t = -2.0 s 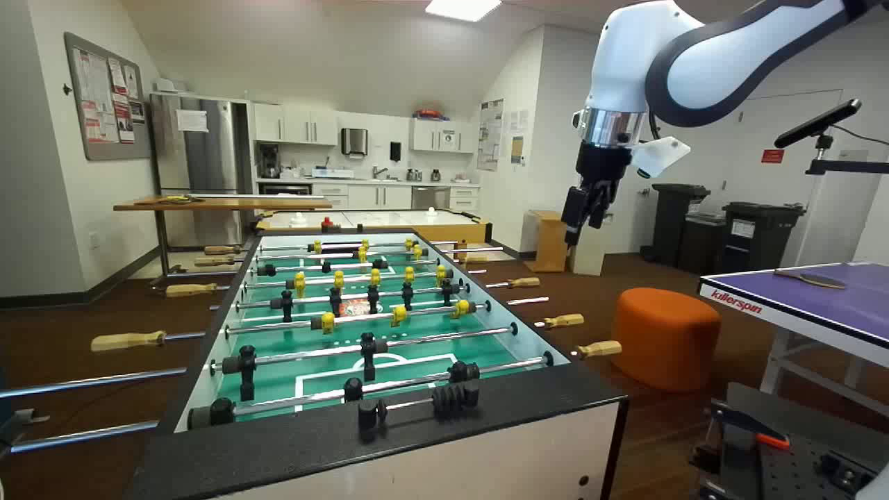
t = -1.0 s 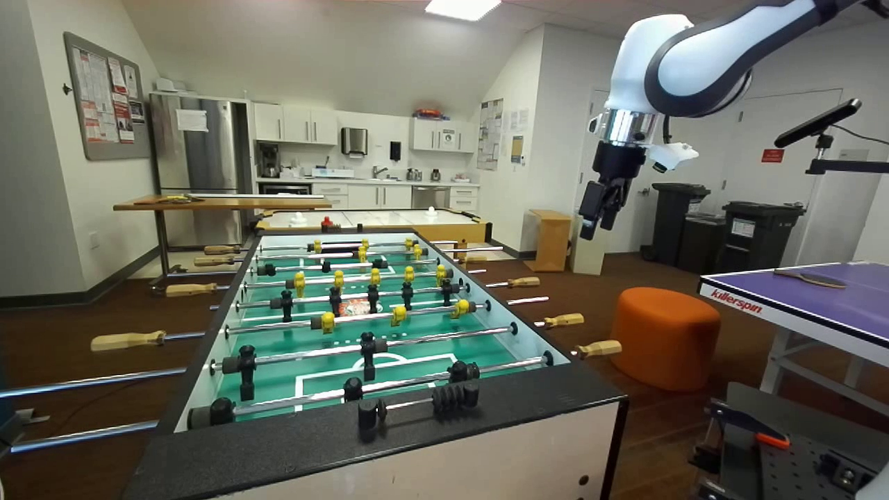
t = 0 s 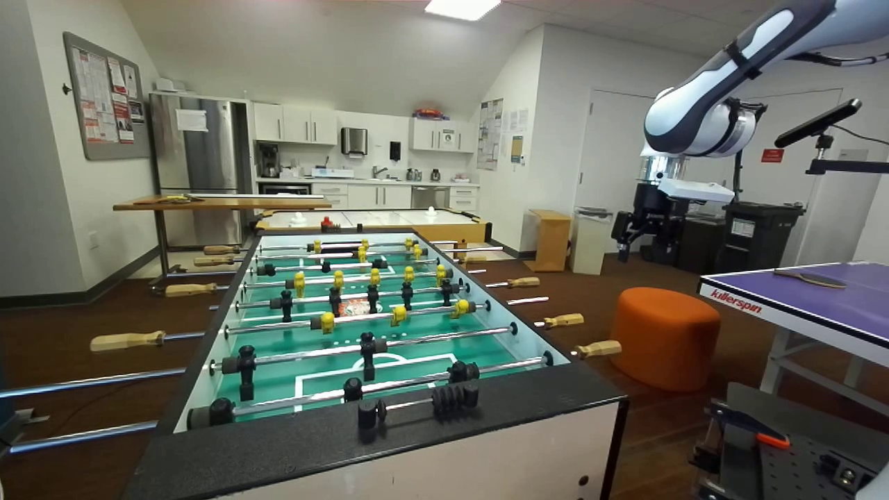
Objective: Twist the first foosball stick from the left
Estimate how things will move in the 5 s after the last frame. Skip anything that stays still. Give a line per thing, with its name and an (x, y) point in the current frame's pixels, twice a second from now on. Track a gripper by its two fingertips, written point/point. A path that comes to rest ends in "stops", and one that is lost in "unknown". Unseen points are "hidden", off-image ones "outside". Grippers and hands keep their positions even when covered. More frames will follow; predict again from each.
gripper: (656, 263)/(623, 261) (654, 268)/(618, 260) (669, 291)/(628, 278) (684, 302)/(641, 288) (681, 302)/(637, 288) (674, 313)/(633, 302) (658, 323)/(624, 318) (655, 326)/(621, 323) (653, 326)/(622, 331) (645, 323)/(621, 334) (632, 328)/(612, 343)

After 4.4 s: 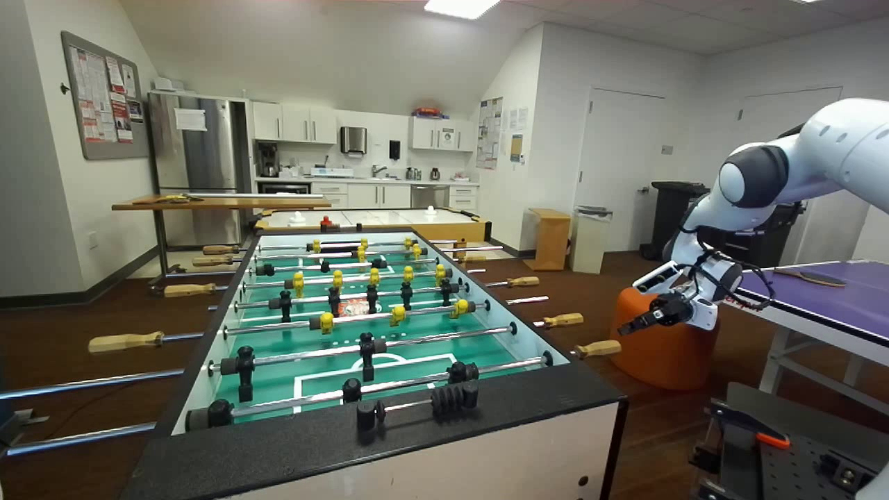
gripper: (646, 323)/(621, 333) (635, 326)/(614, 341) (626, 334)/(607, 352) (623, 336)/(605, 354) (619, 332)/(599, 351) (619, 332)/(599, 351) (621, 334)/(602, 354) (618, 338)/(605, 354) (612, 346)/(605, 354) stops

